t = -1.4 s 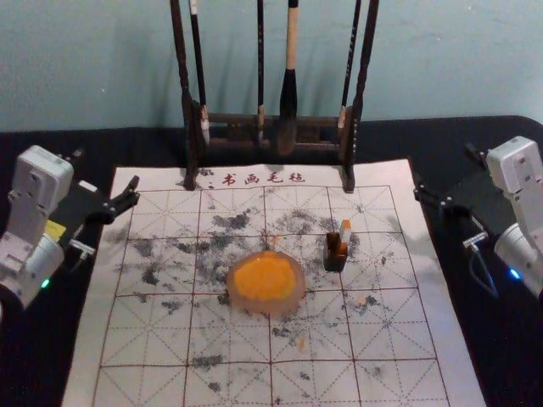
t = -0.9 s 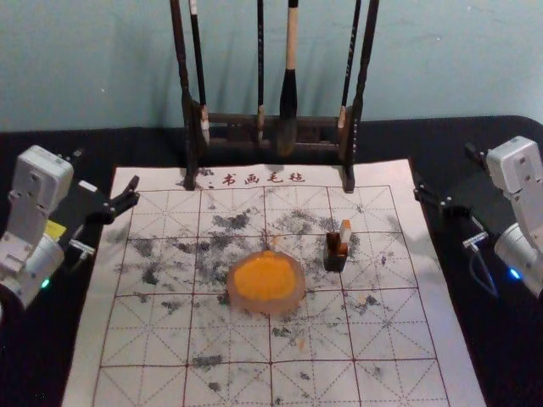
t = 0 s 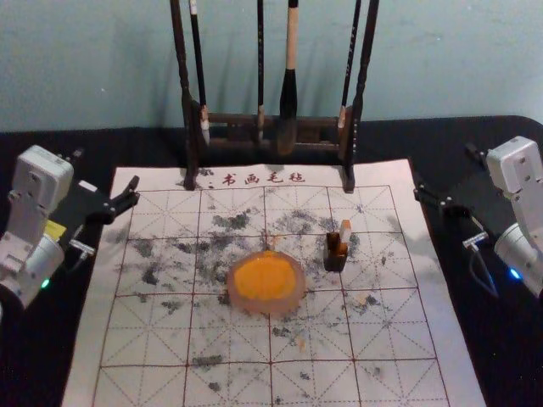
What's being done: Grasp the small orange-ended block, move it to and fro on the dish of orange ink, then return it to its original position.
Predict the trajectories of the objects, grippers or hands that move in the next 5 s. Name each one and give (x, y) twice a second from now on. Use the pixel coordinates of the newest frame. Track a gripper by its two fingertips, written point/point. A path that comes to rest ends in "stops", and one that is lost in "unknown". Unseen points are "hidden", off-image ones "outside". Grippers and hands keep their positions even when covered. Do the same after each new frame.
robot's right gripper: (417, 173)/(466, 145) (417, 173)/(466, 145) (403, 190)/(451, 162) (368, 222)/(415, 197) (335, 231)/(381, 207) (322, 228)/(368, 207) (320, 229)/(366, 207) (325, 226)/(361, 209) (336, 221)/(351, 214) (341, 220)/(348, 216) (341, 213)/(348, 210)

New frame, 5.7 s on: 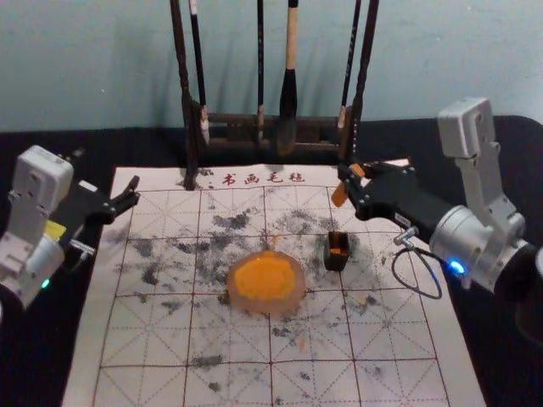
small orange-ended block: (347, 186) (298, 200) (270, 236) (265, 246) (262, 254) (267, 253) (271, 252) (275, 255) (273, 263) (269, 268) (261, 268)
robot's right gripper: (343, 165)/(349, 160) (287, 184)/(291, 178) (256, 221)/(260, 214) (249, 232)/(252, 225) (248, 239)/(251, 232) (253, 239)/(256, 232) (257, 236)/(260, 229) (261, 239)/(264, 232) (259, 251)/(262, 244) (252, 256)/(255, 249) (243, 253)/(246, 246)

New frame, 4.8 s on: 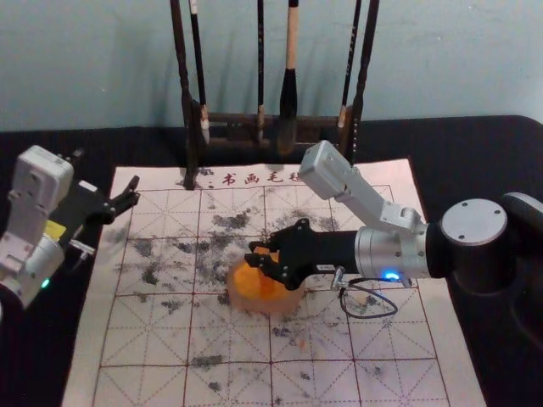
small orange-ended block: (265, 268) (255, 268) (255, 257) (263, 249) (273, 252) (278, 261) (269, 271) (257, 270) (253, 265) (258, 257) (267, 252)
robot's right gripper: (247, 254)/(250, 247) (238, 253)/(241, 246) (236, 242)/(239, 235) (246, 235)/(250, 228) (258, 235)/(262, 229) (263, 245)/(266, 239) (254, 256)/(257, 249) (240, 256)/(244, 249) (235, 251)/(239, 244) (240, 242)/(244, 236) (252, 235)/(255, 229)

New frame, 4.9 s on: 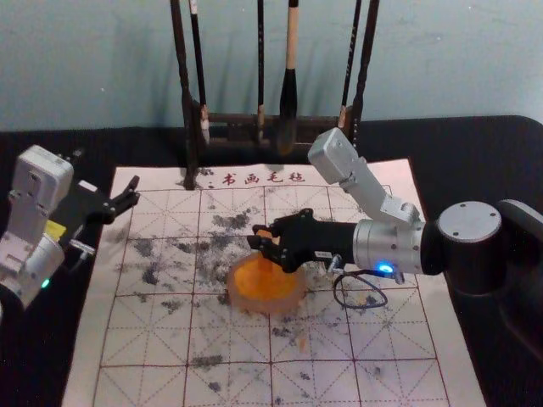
small orange-ended block: (265, 252) (276, 253) (283, 258) (274, 263) (266, 269) (262, 265) (259, 259) (258, 253) (261, 247) (264, 240) (283, 214)
robot's right gripper: (249, 236)/(253, 230) (261, 237)/(265, 231) (269, 241)/(272, 235) (259, 251)/(263, 245) (249, 254)/(253, 248) (241, 249)/(244, 243) (239, 244)/(243, 238) (244, 237)/(248, 231) (248, 234)/(252, 228) (250, 226)/(254, 220) (264, 195)/(269, 189)

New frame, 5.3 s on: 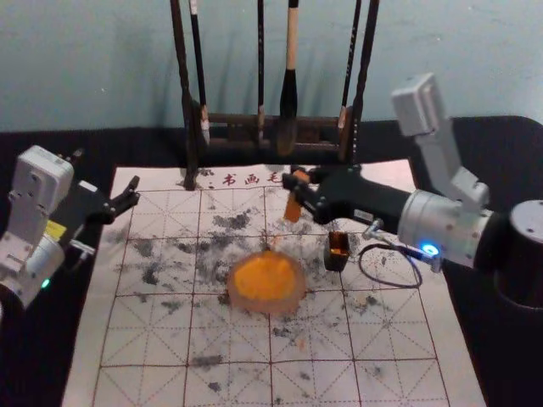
small orange-ended block: (296, 196) (336, 200) (354, 214) (352, 225) (347, 226) (347, 226) (346, 228) (344, 233) (342, 238) stops
robot's right gripper: (284, 175)/(290, 170) (334, 176)/(340, 172) (349, 192)/(355, 188) (346, 203)/(352, 199) (341, 203)/(348, 200) (340, 203)/(347, 200) (339, 204)/(345, 201) (335, 214)/(342, 210) (332, 221)/(338, 218) stops

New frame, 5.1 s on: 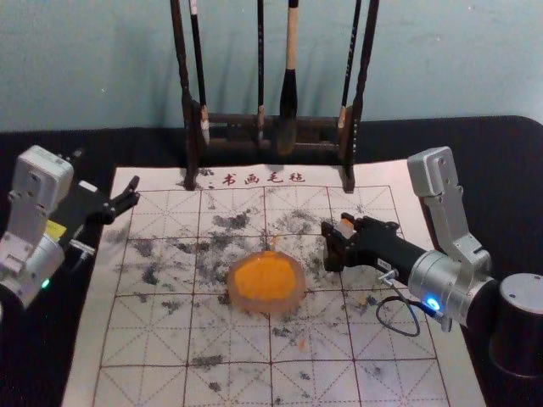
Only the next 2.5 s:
robot's right gripper: (327, 223)/(342, 216) (316, 228)/(351, 211) (315, 216)/(358, 196) (360, 166)/(410, 150) (374, 206)/(422, 190) (375, 203)/(423, 187)

